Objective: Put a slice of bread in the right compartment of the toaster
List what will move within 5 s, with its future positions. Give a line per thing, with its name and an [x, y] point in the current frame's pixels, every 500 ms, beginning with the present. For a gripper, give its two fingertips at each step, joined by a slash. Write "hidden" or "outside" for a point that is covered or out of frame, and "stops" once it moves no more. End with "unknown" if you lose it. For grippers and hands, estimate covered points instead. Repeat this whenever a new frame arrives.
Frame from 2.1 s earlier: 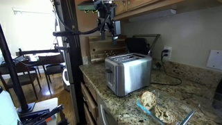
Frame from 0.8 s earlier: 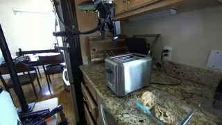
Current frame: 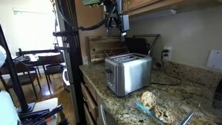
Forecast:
robot gripper: [110, 37]/[122, 41] [118, 39]/[131, 44] [123, 43]/[136, 49] [127, 47]/[141, 53] [128, 53]/[141, 60] [129, 57]/[142, 66] [130, 61]/[142, 71] [129, 65]/[142, 76] [129, 68]/[141, 80] [131, 71]/[145, 84] [135, 74]/[153, 87]

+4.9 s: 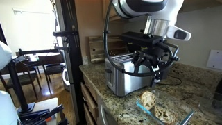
robot gripper: [135, 74]/[152, 87] [137, 76]/[155, 90] [133, 77]/[151, 91] [131, 78]/[149, 91] [131, 79]/[150, 93] [131, 80]/[149, 94] [131, 81]/[149, 95] [133, 84]/[151, 98] [135, 87]/[153, 101] [136, 87]/[154, 102] [137, 88]/[155, 103]

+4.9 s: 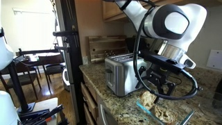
slice of bread: [148, 100] [148, 100] [148, 100] [148, 100] [149, 100] [151, 92] [150, 80] [148, 73] [145, 65] [140, 58] [135, 53]
robot gripper: [137, 88]/[155, 103] [137, 89]/[154, 103] [138, 91]/[152, 103] [140, 94]/[149, 102] [143, 97]/[147, 100] [146, 88]/[148, 91] [146, 77]/[148, 79] [144, 70]/[146, 72] [141, 62]/[143, 64] [136, 56]/[138, 57] [132, 51]/[133, 53]

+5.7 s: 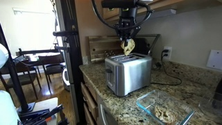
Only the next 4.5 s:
slice of bread: [128, 46] [109, 45] [106, 45] [108, 44] [113, 46] [120, 48] [125, 52] [128, 58] hidden hidden
robot gripper: [125, 45]/[126, 46] [106, 44]/[107, 45] [101, 44]/[103, 44] [103, 43]/[104, 44] [108, 45]/[109, 45] [114, 47]/[115, 48] [119, 50]/[121, 51] [120, 50]/[125, 52] [118, 47]/[128, 52] [115, 41]/[128, 44]

